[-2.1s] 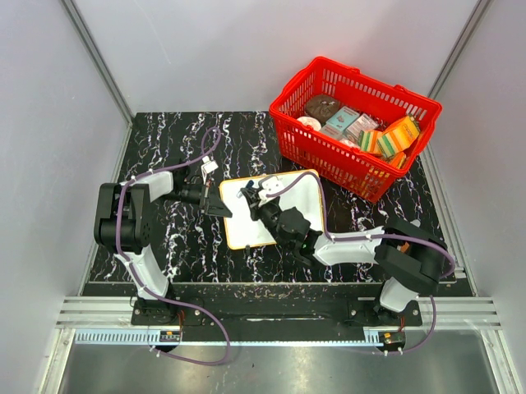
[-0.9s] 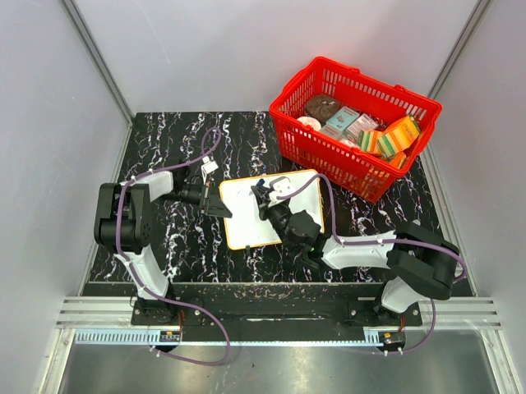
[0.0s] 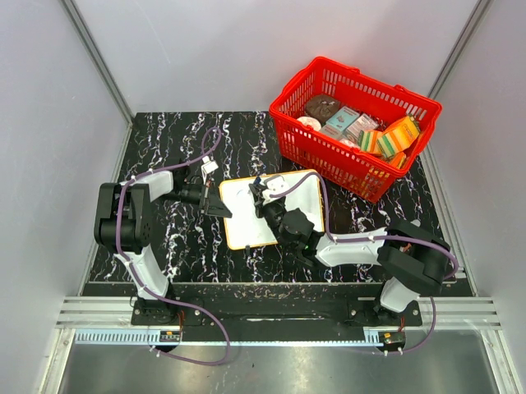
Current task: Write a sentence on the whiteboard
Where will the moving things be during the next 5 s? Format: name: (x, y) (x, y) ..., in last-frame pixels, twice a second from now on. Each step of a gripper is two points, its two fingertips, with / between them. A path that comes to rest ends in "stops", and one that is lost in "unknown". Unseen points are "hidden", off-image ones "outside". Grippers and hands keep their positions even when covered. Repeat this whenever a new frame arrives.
white marker with blue cap: (253, 185) (252, 185) (254, 184) (255, 183) (259, 183) (265, 182) (272, 182) (274, 181) (266, 181) (261, 181) (261, 181)
robot's right gripper: (252, 183)/(252, 183) (251, 184)/(251, 184) (252, 187)/(252, 187) (256, 185)/(256, 185) (254, 181)/(255, 181) (259, 183)/(259, 183) (271, 179)/(271, 179) (273, 179)/(273, 179) (263, 179)/(263, 179) stops

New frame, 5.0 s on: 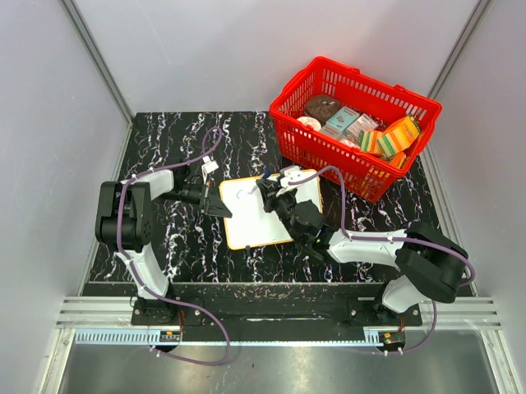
white marker with blue cap: (261, 181) (262, 182) (263, 182) (263, 182) (263, 182) (264, 182) (266, 182) (266, 182) (267, 183) (268, 184) (272, 182)
robot's right gripper: (259, 179)/(259, 179) (260, 180)/(260, 180) (262, 181)/(262, 181) (262, 179)/(262, 179) (262, 179)/(262, 179) (262, 182)/(262, 182) (264, 182)/(264, 182) (266, 179)/(266, 179) (266, 180)/(266, 180) (266, 182)/(266, 182) (271, 182)/(271, 182)

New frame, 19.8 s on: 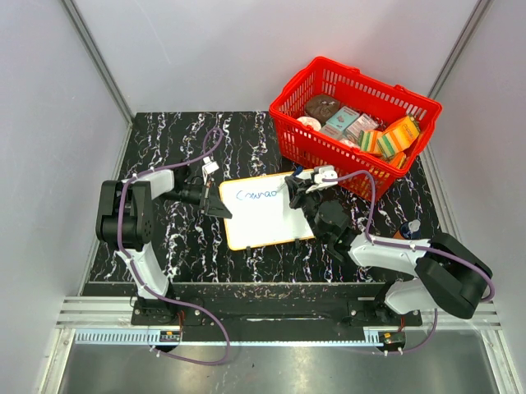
robot's right gripper: (288, 176)/(288, 176) (289, 176)/(289, 176) (289, 182)/(289, 182) (286, 185)/(286, 185) (285, 188)/(285, 188) (294, 177)/(294, 177) (295, 176)/(295, 176) (293, 175)/(293, 175) (297, 174)/(297, 174) (298, 171)/(298, 171) (293, 172)/(293, 172)

